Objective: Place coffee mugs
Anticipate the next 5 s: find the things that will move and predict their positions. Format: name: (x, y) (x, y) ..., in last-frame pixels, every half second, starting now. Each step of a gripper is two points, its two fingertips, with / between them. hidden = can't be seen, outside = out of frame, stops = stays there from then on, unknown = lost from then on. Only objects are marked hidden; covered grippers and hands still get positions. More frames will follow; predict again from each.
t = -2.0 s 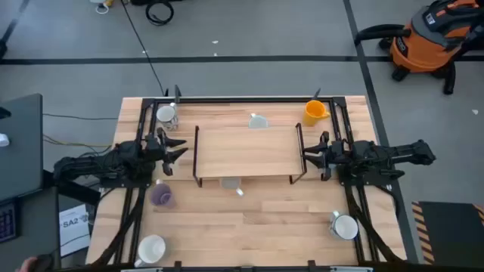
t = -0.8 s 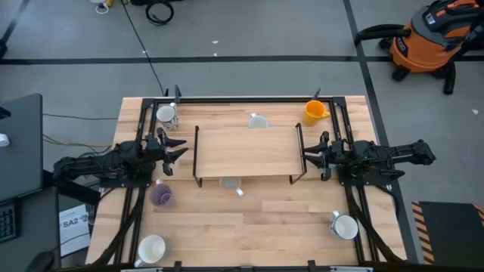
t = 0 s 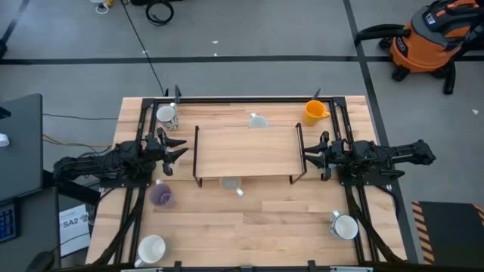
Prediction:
robot's right gripper: (301, 155)/(301, 149) (302, 154)/(302, 149) (313, 142)/(312, 136) (324, 124)/(325, 116) (336, 98)/(343, 95) (322, 98)/(331, 95) (311, 88)/(320, 86) (313, 85)/(323, 83) (313, 94)/(322, 90) (316, 104)/(323, 98) (316, 108)/(322, 103)

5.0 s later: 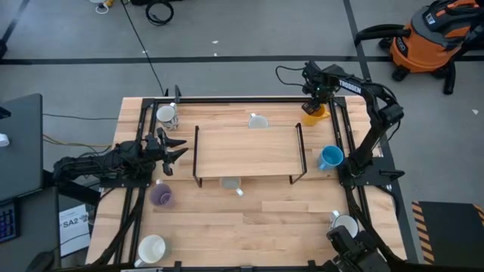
yellow mug: (315, 113) (314, 113) (315, 98) (304, 93) (290, 104) (282, 121) (284, 130) stops
robot's right gripper: (316, 108)/(322, 103) (318, 107)/(319, 106) (318, 94)/(319, 93) (311, 79)/(312, 78) (292, 97)/(292, 96) (283, 114)/(283, 113) (285, 122)/(284, 121) (288, 122)/(288, 121) (288, 122)/(287, 119) (286, 122)/(285, 117) (285, 123)/(284, 116)

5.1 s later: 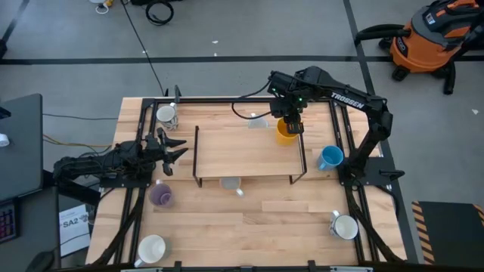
robot's right gripper: (285, 123)/(284, 116) (287, 121)/(286, 114) (285, 115)/(284, 108) (269, 93)/(269, 86) (259, 87)/(260, 81) (260, 96)/(262, 89) (254, 111)/(255, 105) (256, 118)/(257, 112) (257, 121)/(258, 116) stops

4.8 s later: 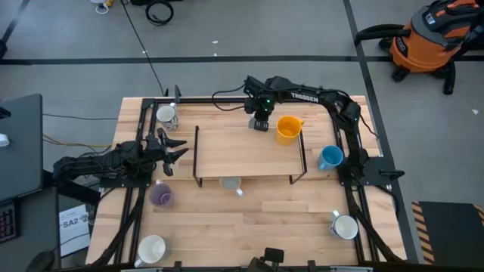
white patterned mug: (258, 125) (256, 113) (260, 111) (261, 117) (262, 125) stops
robot's right gripper: (257, 120)/(258, 120) (256, 106)/(256, 105) (261, 99)/(261, 98) (258, 118)/(258, 117) (259, 118)/(259, 117) (261, 123)/(261, 122) (260, 121)/(260, 119) (261, 121)/(260, 118) (261, 122)/(260, 116) stops

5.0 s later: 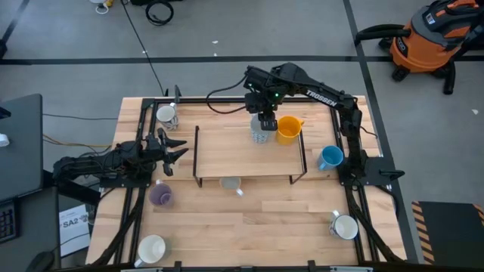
robot's right gripper: (259, 122)/(258, 113) (264, 116)/(264, 107) (280, 122)/(281, 113) (305, 149)/(309, 141) (320, 160)/(326, 154) (323, 162)/(329, 156) (324, 162)/(330, 156) (321, 163)/(328, 158) (322, 165)/(326, 162) stops

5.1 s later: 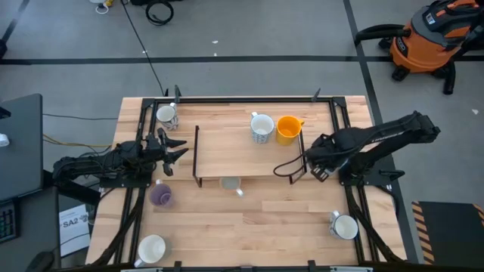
blue mug: hidden (322, 157) (312, 158) (303, 158) (293, 159) stops
robot's left gripper: (187, 142)/(189, 149) (187, 142)/(189, 149) (187, 142)/(189, 149) (187, 142)/(189, 149) (187, 142)/(189, 149) (187, 142)/(189, 149) (187, 142)/(189, 149) (187, 142)/(189, 149) (187, 142)/(189, 149) (184, 138)/(185, 144) (180, 135)/(180, 142)
robot's right gripper: (328, 165)/(329, 164) (323, 166)/(324, 165) (305, 162)/(306, 161) (291, 164)/(292, 163) (289, 162)/(290, 161) (287, 164)/(287, 163) (285, 165)/(287, 163) (284, 166)/(287, 163) (283, 167)/(287, 162) (294, 158)/(296, 152) (309, 138)/(312, 132)

